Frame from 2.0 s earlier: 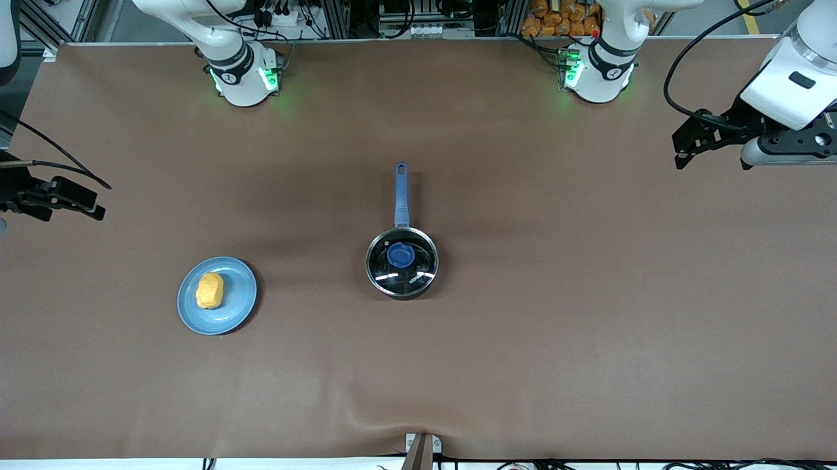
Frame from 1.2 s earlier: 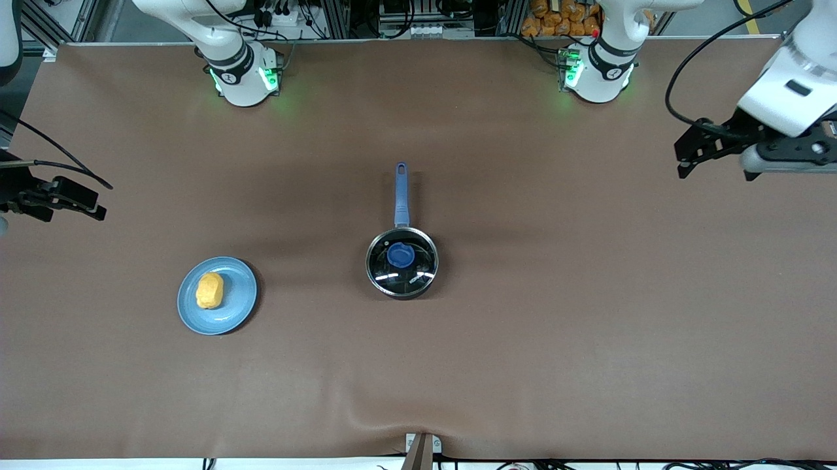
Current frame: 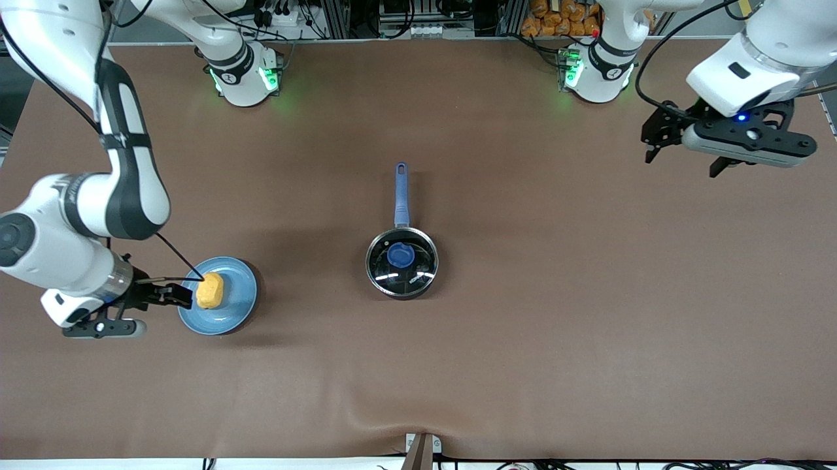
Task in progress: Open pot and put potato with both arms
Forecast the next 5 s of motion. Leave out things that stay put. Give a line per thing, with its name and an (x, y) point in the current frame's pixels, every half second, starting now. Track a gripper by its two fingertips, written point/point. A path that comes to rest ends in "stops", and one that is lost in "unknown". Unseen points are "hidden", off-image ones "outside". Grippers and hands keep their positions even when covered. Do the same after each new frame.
yellow potato: (209, 290) (209, 290) (209, 290) (208, 290) (206, 290) (203, 293) (199, 295) (196, 295) (193, 294) stops
robot's left gripper: (647, 160)/(706, 173) (554, 173)/(606, 178) (459, 208)/(505, 207) (413, 232)/(453, 227) (392, 244)/(430, 236) (383, 253)/(418, 245) (386, 259)/(421, 251) (386, 262)/(421, 254) (381, 259)/(416, 252) (384, 261)/(414, 255) (388, 264)/(411, 260)
robot's right gripper: (148, 307)/(189, 305) (170, 302)/(206, 302) (181, 297)/(215, 298) (187, 296)/(220, 298) (196, 298)/(215, 299) (196, 301)/(215, 301) (191, 304)/(210, 305) (188, 304)/(208, 304) (184, 304)/(204, 304) stops

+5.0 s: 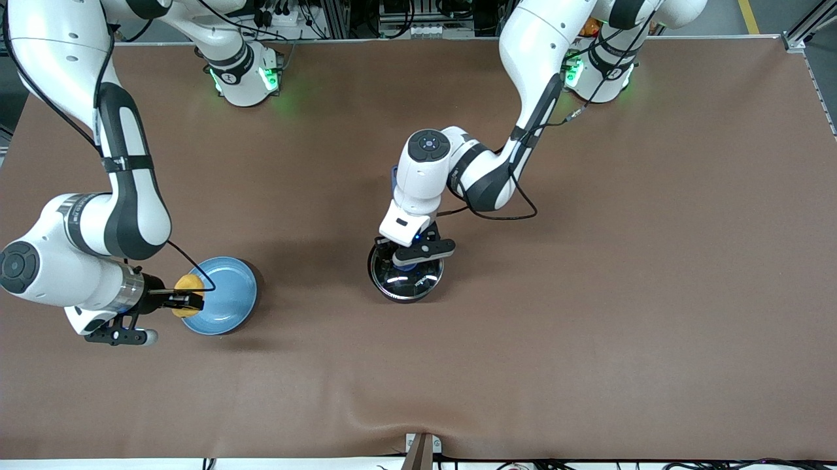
yellow potato: (188, 295) (216, 291) (280, 277) (344, 262) (386, 252) hidden hidden hidden (408, 268) stops
glass lid with blue knob: (407, 265) (420, 262) (465, 249) (511, 235) (549, 230) (561, 242) (564, 252) (563, 255) (556, 256) stops
robot's left gripper: (389, 265)/(412, 261) (399, 263)/(423, 257) (439, 256)/(465, 251) (501, 234)/(527, 231) (535, 228)/(560, 227) (545, 238)/(568, 239) (550, 248)/(573, 250) (552, 250)/(577, 253) (547, 249)/(583, 253) (553, 248)/(593, 253) (584, 215)/(634, 222)
robot's right gripper: (181, 305)/(201, 306) (207, 301)/(228, 303) (256, 291)/(276, 295) (341, 266)/(364, 266) (384, 264)/(405, 261) (388, 273)/(408, 271) (397, 274)/(417, 272) (399, 275)/(420, 272) (379, 281)/(414, 277) (325, 279)/(368, 277) (198, 268)/(245, 273)

